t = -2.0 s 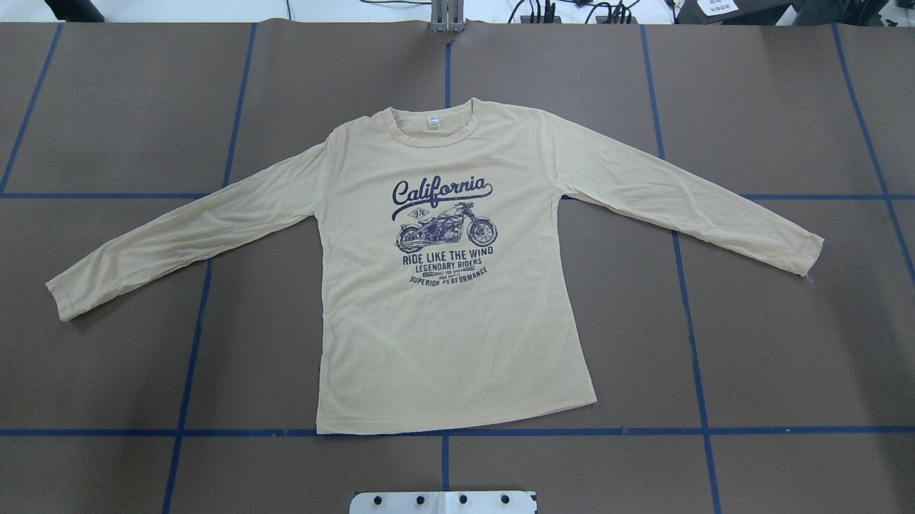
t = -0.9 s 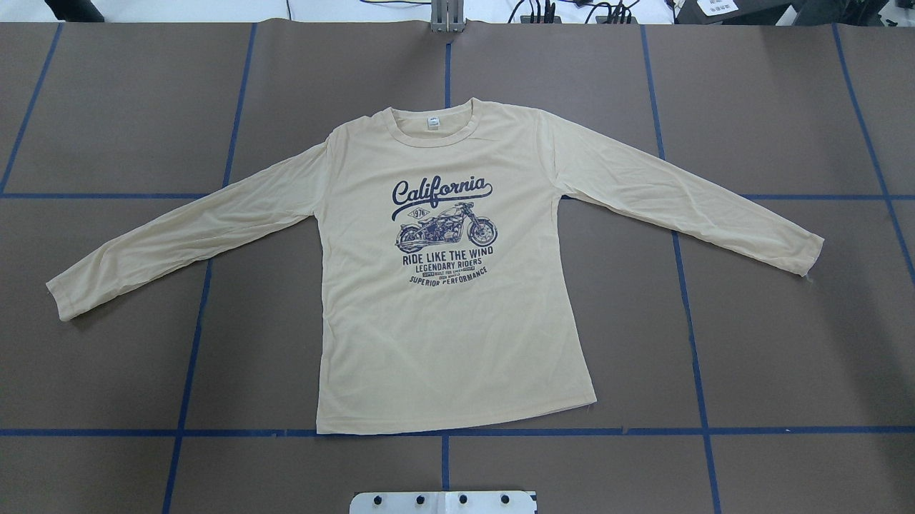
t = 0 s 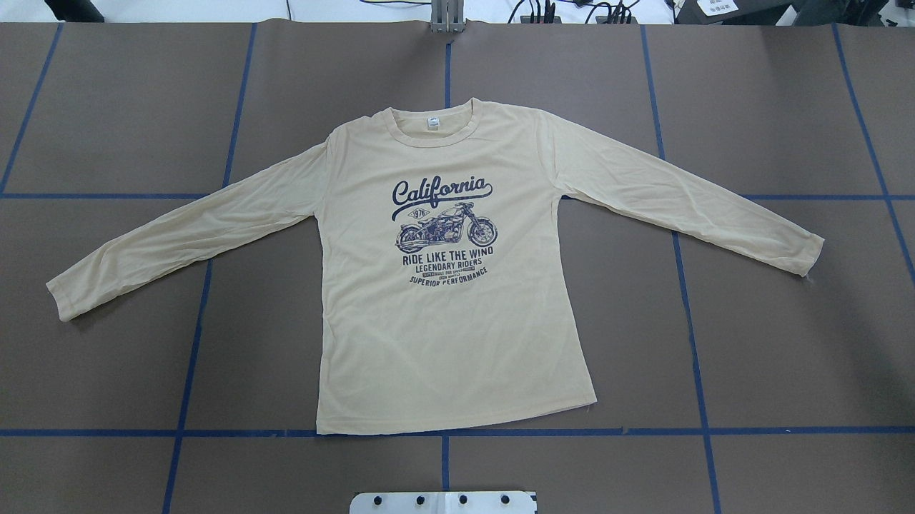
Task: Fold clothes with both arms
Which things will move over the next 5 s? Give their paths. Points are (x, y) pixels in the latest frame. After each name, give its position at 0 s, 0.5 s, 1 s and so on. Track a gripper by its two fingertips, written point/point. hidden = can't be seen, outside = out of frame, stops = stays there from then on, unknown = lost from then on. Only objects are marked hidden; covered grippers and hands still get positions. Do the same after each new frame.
cream long-sleeve shirt: (446, 254) (446, 254) (446, 254) (446, 254) (446, 254) (446, 254) (446, 254) (446, 254) (445, 252) (430, 253) (418, 257)
robot's right gripper: outside outside (831, 207)/(878, 207) (800, 229)/(836, 229) (799, 236)/(830, 235) (805, 240)/(830, 239) (812, 239)/(819, 239) (806, 215)/(807, 215) (742, 115)/(742, 115) (565, 78)/(566, 78) (401, 61)/(402, 61)

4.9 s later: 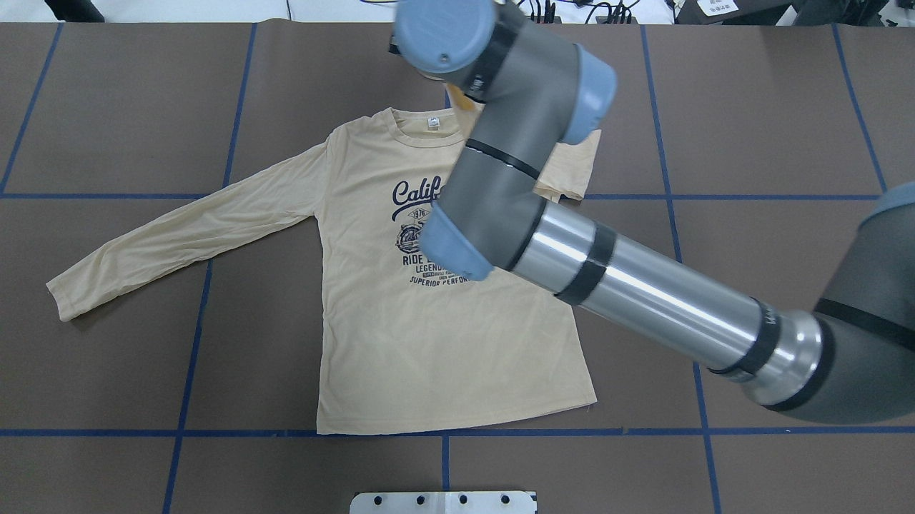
robot's left gripper: outside outside outside outside outside/(9, 117) (4, 172)/(53, 196) (16, 232)/(63, 259) (32, 269)/(77, 297) (51, 289)/(90, 318) (61, 297)/(87, 317) (59, 304)/(83, 323)
robot's right gripper: (434, 61)/(434, 62) (339, 74)/(339, 74) (292, 78)/(308, 83) (284, 52)/(345, 66) (425, 24)/(489, 31) (696, 56)/(758, 45) outside outside stops

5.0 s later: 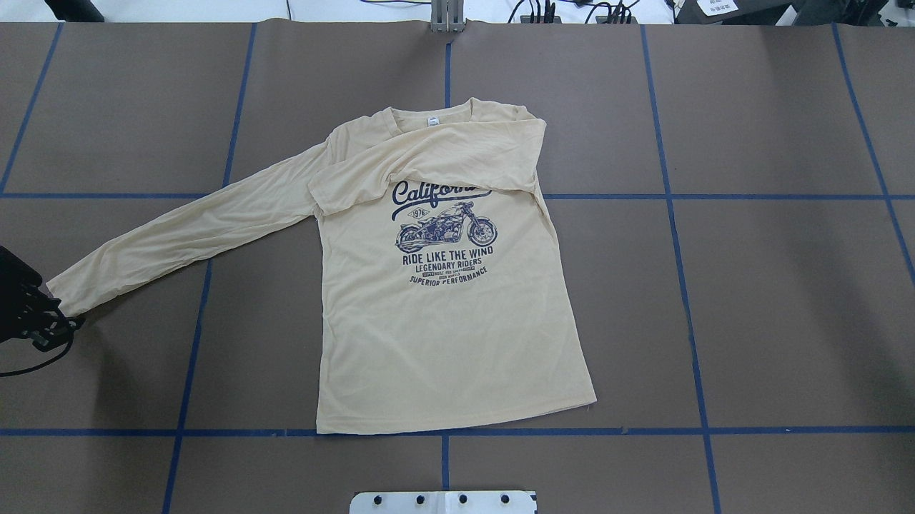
cream long-sleeve shirt: (412, 264) (412, 264) (414, 264) (419, 264) (429, 264) (438, 265) stops
robot's left gripper: (59, 304)/(83, 323) (69, 312)/(76, 318) (80, 310)/(81, 310) (142, 247)/(142, 247) (248, 150)/(248, 151) (360, 79)/(361, 79) (488, 100)/(489, 100) (541, 130)/(547, 131) (520, 126)/(571, 133) (419, 155)/(473, 174) (275, 224)/(329, 245)
robot's right gripper: outside outside outside outside outside outside outside outside outside (877, 163)/outside (725, 230)/(786, 233)

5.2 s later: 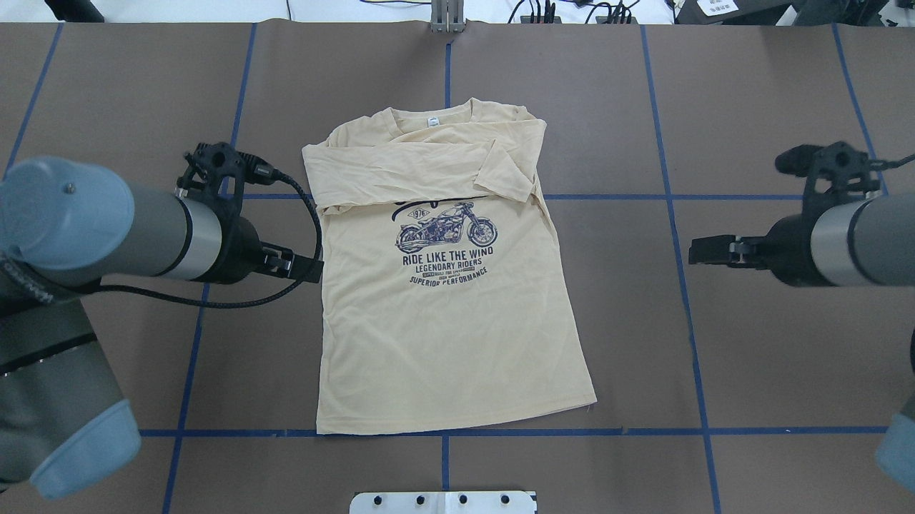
robot's left gripper: (265, 257)/(321, 273) (290, 387)/(348, 390) (293, 439)/(342, 437) (307, 438)/(339, 437) (311, 431)/(339, 430) (317, 425)/(345, 424) (317, 423)/(344, 421) (315, 423)/(342, 422) (315, 425)/(341, 423) (325, 425)/(333, 425) (333, 425)/(333, 425)
robot's right gripper: (692, 257)/(753, 262) (647, 332)/(708, 337) (640, 347)/(701, 351) (638, 346)/(699, 350) (636, 346)/(697, 350) (636, 346)/(697, 350) (636, 346)/(697, 350) (636, 346)/(697, 350) (636, 347)/(697, 350) (633, 353)/(694, 356) (600, 369)/(652, 371)

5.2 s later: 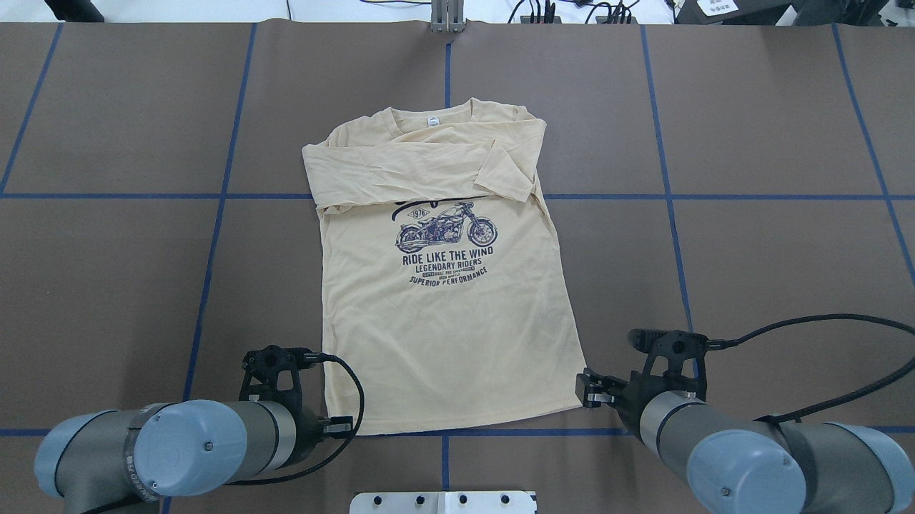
cream long-sleeve shirt: (442, 268) (442, 268) (442, 268) (442, 268) (442, 276) (445, 311) (447, 346) (448, 372) (441, 322) (437, 295) (436, 288)
robot's left gripper: (334, 424)/(334, 424) (332, 424)/(332, 424) (332, 425)/(332, 425) (333, 425)/(333, 425) (334, 425)/(334, 425) (335, 425)/(336, 425) (316, 461)/(316, 461) (265, 490)/(265, 490) (305, 374)/(305, 374) (300, 261)/(300, 261) (312, 223)/(312, 223)
robot's right gripper: (586, 374)/(632, 377) (575, 388)/(603, 389) (578, 391)/(603, 392) (577, 391)/(599, 391) (585, 389)/(588, 389) (588, 383)/(588, 383) (625, 410)/(626, 410) (666, 444)/(667, 444) (577, 327)/(578, 327) (567, 214)/(568, 214) (552, 185)/(553, 185)

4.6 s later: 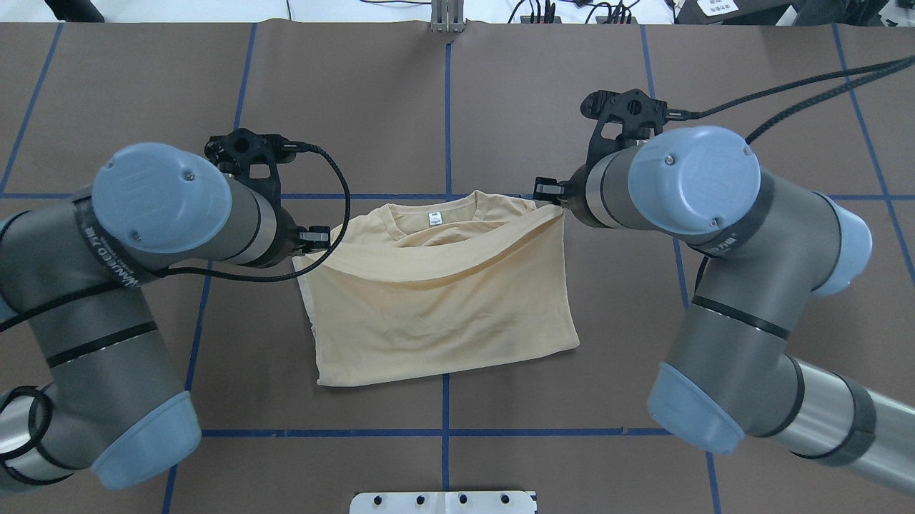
robot's left gripper: (301, 247)/(301, 247) (314, 221)/(314, 221) (314, 220)/(314, 220) (317, 213)/(317, 213) (307, 211)/(308, 211) (301, 208)/(303, 209) (263, 214)/(310, 227) (263, 266)/(312, 276) (299, 329)/(345, 333) (320, 351)/(349, 354) (326, 356)/(344, 358)
robot's right gripper: (563, 200)/(564, 200) (547, 184)/(548, 184) (535, 181)/(536, 181) (547, 167)/(548, 167) (551, 169)/(552, 169) (547, 173)/(550, 173) (544, 155)/(589, 156) (619, 152)/(672, 146) (646, 153)/(699, 146) stops

